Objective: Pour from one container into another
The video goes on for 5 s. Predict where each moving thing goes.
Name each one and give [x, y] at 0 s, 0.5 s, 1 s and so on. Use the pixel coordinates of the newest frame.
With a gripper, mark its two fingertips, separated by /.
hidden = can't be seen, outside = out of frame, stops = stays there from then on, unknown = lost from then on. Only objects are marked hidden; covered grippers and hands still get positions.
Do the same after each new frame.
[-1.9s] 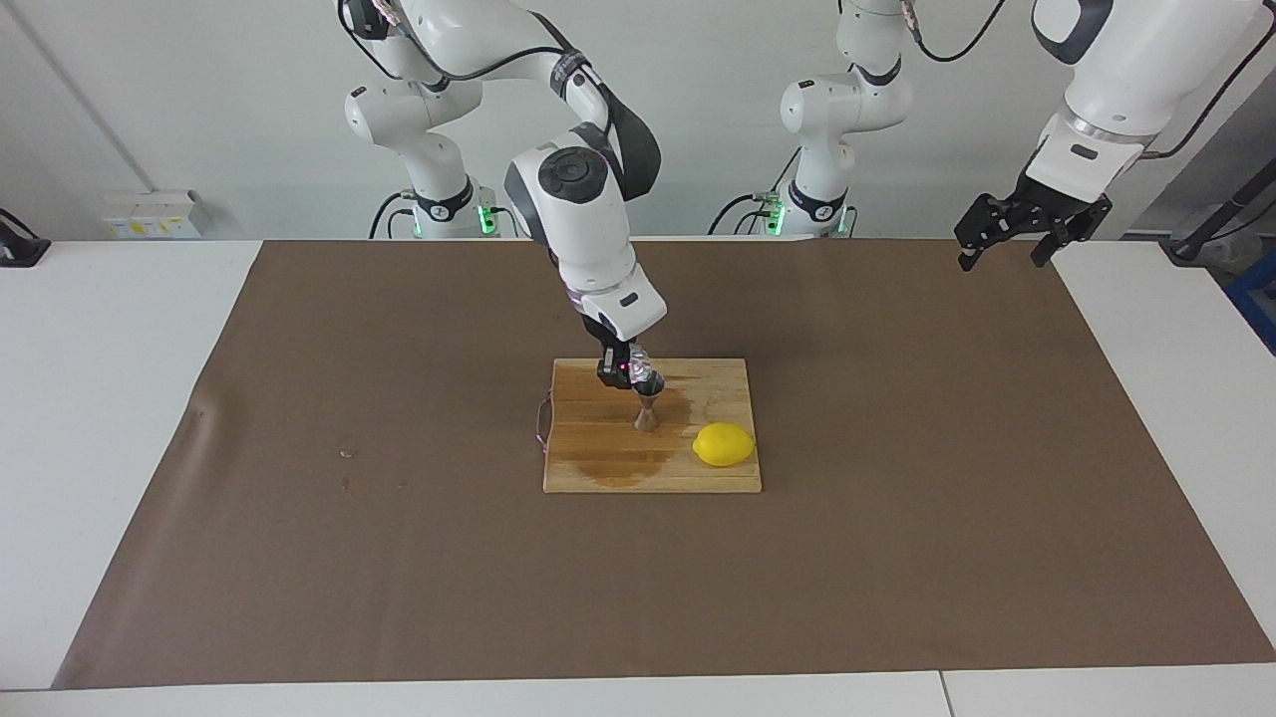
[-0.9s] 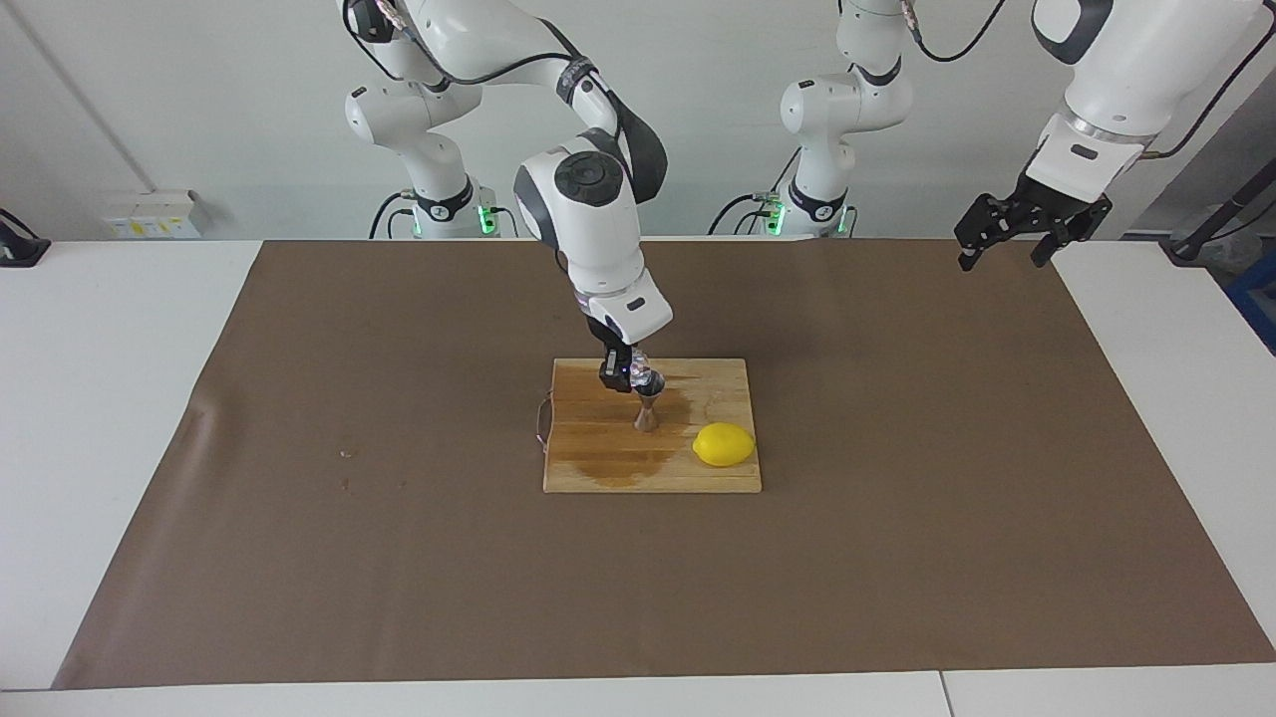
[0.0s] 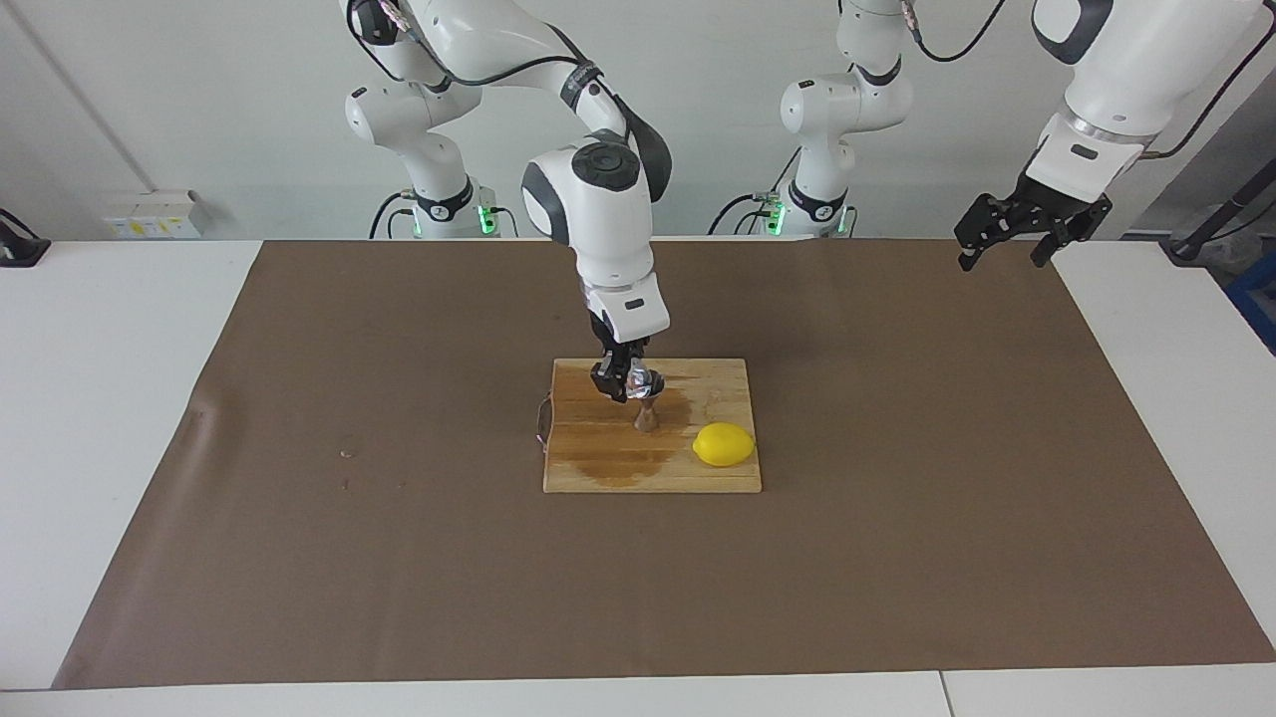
small clear glass: [636, 380] [645, 374] [644, 376] [640, 378] [635, 381] [631, 382] [631, 381] [631, 382] [626, 387] [588, 400] [438, 419]
robot's right gripper: [621, 400]/[634, 378] [631, 395]/[643, 373] [630, 396]/[641, 374] [625, 399]/[636, 377] [624, 400]/[634, 378] [623, 400]/[633, 378] [629, 397]/[638, 376] [627, 397]/[636, 376] [624, 407]/[635, 386] [580, 420]/[599, 397] [424, 446]/[450, 418]

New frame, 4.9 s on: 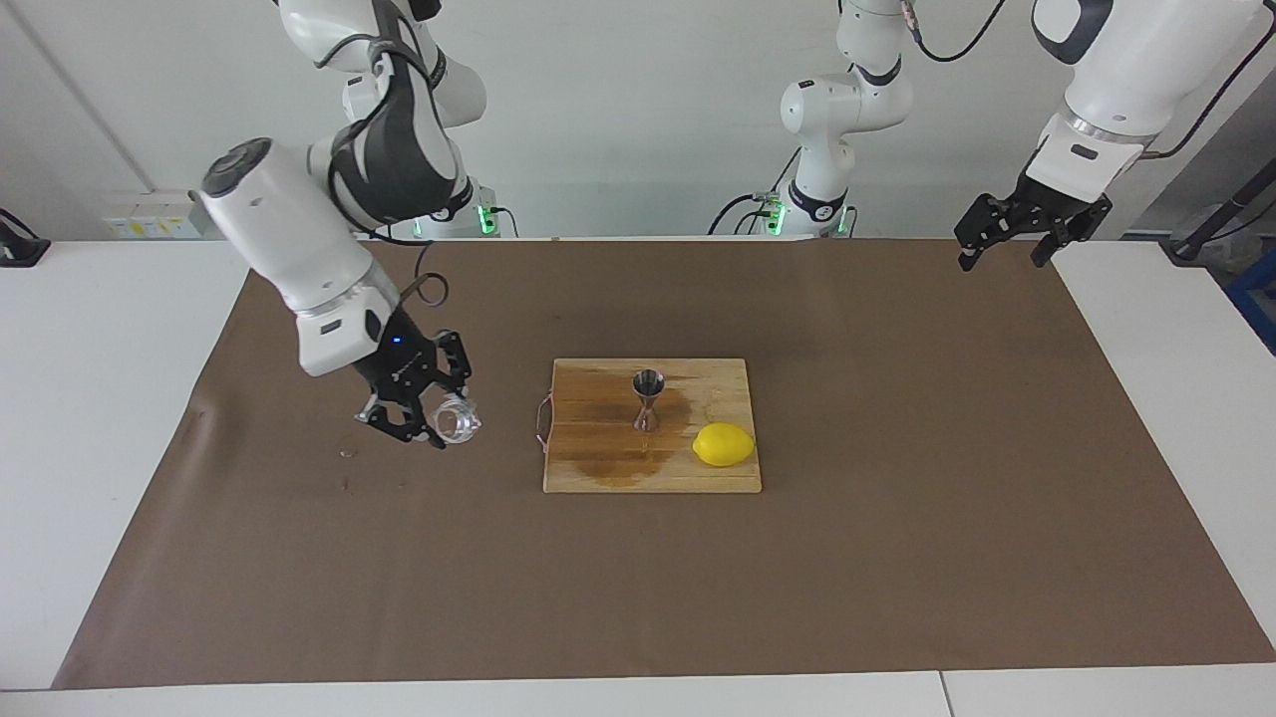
small clear glass: [455, 420] [295, 407] [299, 406] [322, 411] [332, 414] stops
robot's right gripper: [443, 445]/[468, 417] [287, 429]/[312, 400] [294, 425]/[309, 398] [331, 430]/[341, 403] [336, 432]/[345, 406] [339, 433]/[348, 407] [329, 442]/[346, 394] [279, 442]/[318, 388] [215, 408]/[284, 377] [192, 335]/[270, 334] [192, 265]/[265, 271]

